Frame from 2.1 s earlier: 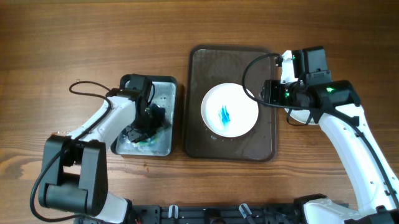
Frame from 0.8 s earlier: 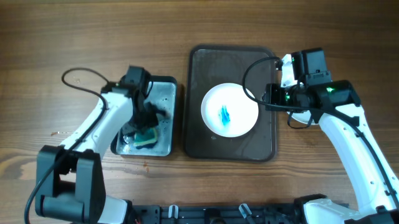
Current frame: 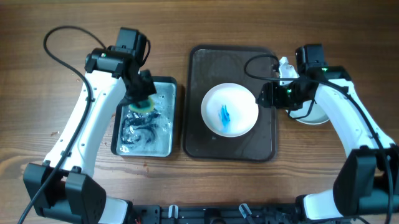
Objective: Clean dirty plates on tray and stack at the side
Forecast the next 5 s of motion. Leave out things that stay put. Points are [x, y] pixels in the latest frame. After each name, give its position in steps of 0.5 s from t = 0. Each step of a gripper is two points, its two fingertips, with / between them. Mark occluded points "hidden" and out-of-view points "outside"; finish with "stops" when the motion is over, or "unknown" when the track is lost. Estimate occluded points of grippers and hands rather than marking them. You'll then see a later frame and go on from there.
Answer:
green and yellow sponge: [142, 103] [186, 103] [226, 111] [225, 117] [245, 112] [220, 115] [220, 101] [246, 101] [227, 112] [227, 107] [236, 106]
robot's left gripper: [141, 96]/[141, 96] [196, 83]/[196, 83] [232, 110]/[232, 109] [206, 113]/[206, 113] [249, 110]/[249, 110] [216, 119]/[217, 119] [220, 97]/[221, 97] [250, 105]/[251, 105] [215, 118]/[216, 118] [225, 100]/[226, 100] [251, 111]/[251, 111]
robot's right gripper: [257, 101]/[272, 103] [251, 112]/[254, 113] [254, 114]/[255, 114] [254, 114]/[254, 114] [258, 114]/[258, 114] stops

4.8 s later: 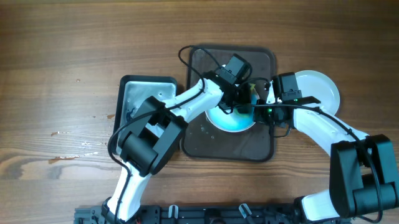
white plate: [232, 106] [228, 110] [227, 111] [228, 111] [216, 106] [187, 96] [170, 89] [161, 84] [153, 80] [152, 83] [151, 87]
green and yellow sponge: [247, 100] [223, 114] [206, 110] [174, 117] [146, 129] [145, 128] hidden hidden hidden hidden hidden
robot's left gripper: [248, 103]/[248, 103] [231, 120]/[231, 120] [204, 112]/[204, 112] [146, 101]/[146, 101] [136, 128]/[152, 121] [84, 117]/[109, 91] [71, 126]/[94, 97] stops
robot's right gripper: [257, 117]/[257, 117] [254, 118]/[254, 118] [254, 118]/[254, 118] [251, 109]/[257, 110] [262, 120]/[263, 120] [239, 79]/[240, 79] [188, 72]/[188, 72] [174, 70]/[174, 70] [170, 71]/[170, 71] [165, 67]/[165, 66] [167, 76]/[168, 76]

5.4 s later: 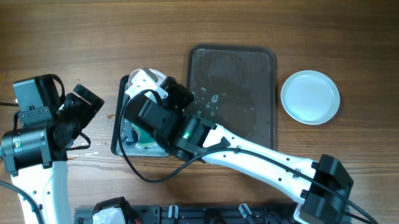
white plate: [151, 90] [147, 84] [149, 84] [157, 83] [227, 67] [307, 67] [309, 98] stops
robot's right gripper: [168, 79]/[168, 79] [160, 77]/[160, 77] [159, 80]/[159, 80] [176, 72]/[176, 72] [257, 37]/[257, 37] [335, 100]/[335, 100] [331, 89]/[343, 99] [243, 91]/[268, 86] [244, 102]/[273, 101] [278, 126]/[317, 108] [266, 121]/[301, 107]

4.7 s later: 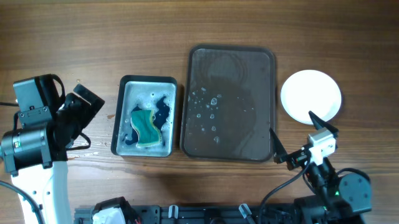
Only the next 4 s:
robot's left gripper: [72, 126]/[94, 97] [72, 126]/[94, 97] [72, 126]/[94, 97] [88, 116]/[113, 93] [97, 108]/[130, 107] [112, 119]/[142, 118] stops
robot's right gripper: [272, 128]/[308, 112] [263, 124]/[296, 110] stops

